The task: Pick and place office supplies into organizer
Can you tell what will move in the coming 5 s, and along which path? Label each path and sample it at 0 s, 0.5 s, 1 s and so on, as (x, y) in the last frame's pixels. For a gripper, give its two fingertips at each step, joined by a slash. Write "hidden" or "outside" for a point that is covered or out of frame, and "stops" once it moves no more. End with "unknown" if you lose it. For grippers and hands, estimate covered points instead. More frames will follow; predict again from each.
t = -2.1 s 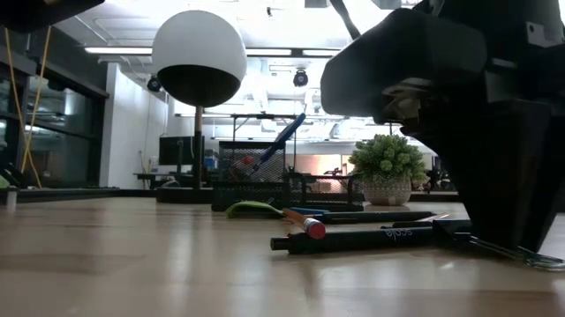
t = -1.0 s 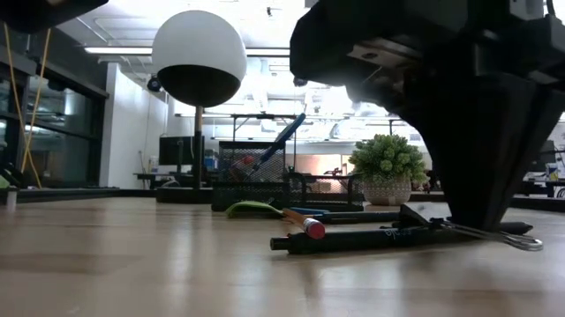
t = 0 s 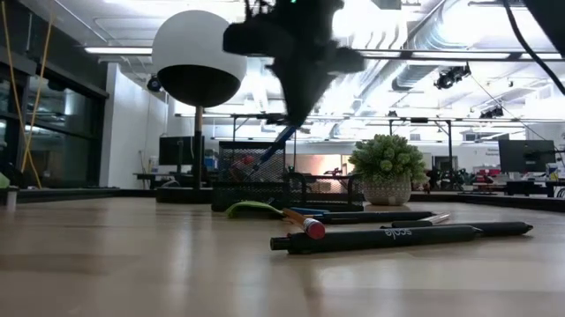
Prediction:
black binder clip: (282, 122) (250, 126) (249, 160) (248, 165) (251, 177) (257, 195) stops
robot's right gripper: (296, 129)/(296, 129) (255, 131)/(255, 131) (258, 163)/(258, 163) (255, 166)/(255, 166) (255, 166)/(255, 166) (252, 168)/(256, 164) (276, 157)/(277, 154) (348, 121)/(348, 119) (331, 115)/(345, 117) (279, 152)/(307, 156) (266, 174)/(312, 182)

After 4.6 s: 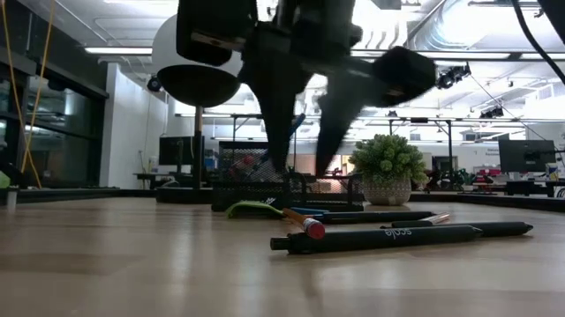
orange pencil with red eraser: (302, 221) (302, 221) (303, 221) (305, 222) (312, 221) (318, 180) (292, 124) (246, 75) (199, 65) (192, 62) (195, 43)
robot's right gripper: (282, 170)/(317, 176) (268, 177)/(310, 184) (271, 207)/(315, 212) (278, 220)/(302, 222) (286, 219)/(288, 219) (294, 202)/(294, 202) (275, 95)/(275, 95) (237, 68)/(237, 68) (190, 59)/(190, 59) (188, 57)/(188, 57) (198, 39)/(198, 39)

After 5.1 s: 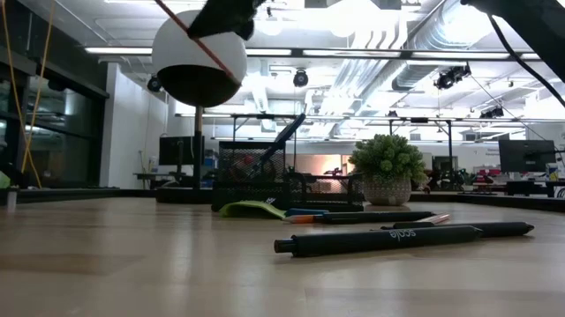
orange pencil with red eraser: (195, 40) (186, 27) (213, 37) (249, 44) (264, 45) (248, 66) (236, 89) (230, 108) (229, 118) (227, 133) (226, 148)
robot's right gripper: (190, 30)/(190, 30) (174, 2)/(174, 2) (198, 33)/(198, 33) (257, 11)/(257, 11) (267, 21)/(267, 21) (249, 53)/(249, 53) (232, 78)/(232, 79) (229, 100)/(229, 100) (228, 116)/(228, 116) (227, 117)/(229, 119) (226, 93)/(228, 98)

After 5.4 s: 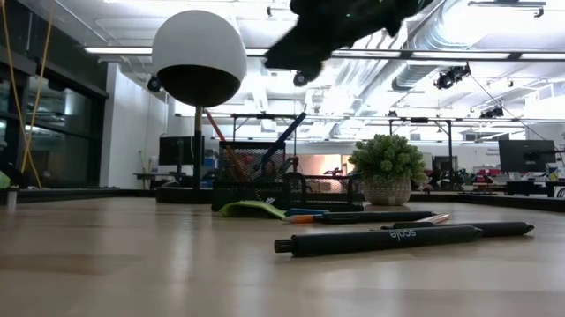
robot's right gripper: (264, 52)/(263, 60) (366, 35)/(366, 54) (411, 7)/(413, 33) (446, 36)/(433, 55) (481, 141)/(452, 144) (445, 179)/(417, 178) (439, 210)/(410, 205) (436, 222)/(420, 219) (434, 219)/(417, 216) (432, 234)/(426, 233) (414, 219)/(414, 219)

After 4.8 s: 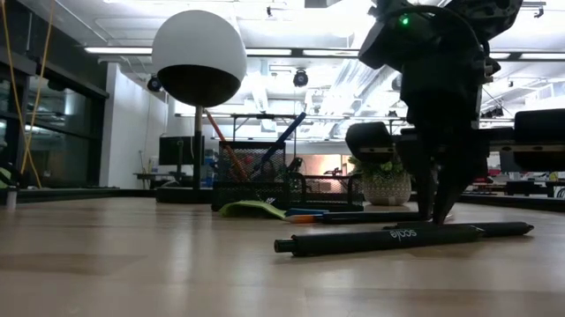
pale pink pencil: (431, 222) (417, 222) (403, 222) stops
robot's right gripper: (427, 233)/(426, 232) (397, 192)/(397, 192) (389, 167)/(389, 167) (371, 188)/(343, 182) (356, 197)/(335, 194) (365, 215)/(342, 211) (377, 201)/(353, 201) (384, 218)/(360, 217) (376, 223)/(352, 221) (373, 229)/(358, 227) (384, 237)/(371, 236)

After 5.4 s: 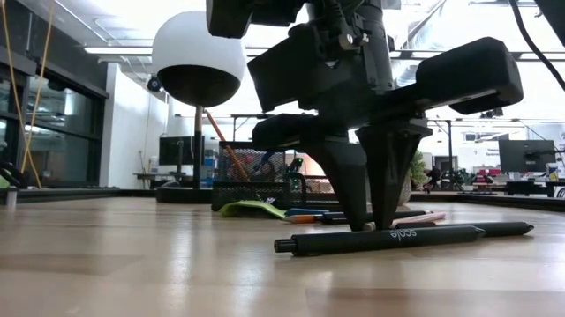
pale pink pencil: (403, 222) (405, 222) (407, 222) (412, 222) (394, 219) stops
robot's left gripper: outside outside outside outside outside outside outside outside outside (334, 41)/(342, 29) (340, 137)/(348, 131)
robot's right gripper: (392, 239)/(374, 238) (391, 236)/(372, 235) (395, 233)/(377, 232) (377, 233)/(376, 233) (365, 203)/(365, 203) (342, 160)/(342, 160) (383, 161)/(383, 161) (433, 112)/(433, 112) (503, 90)/(503, 90) (489, 112)/(489, 113) (468, 122)/(468, 122)

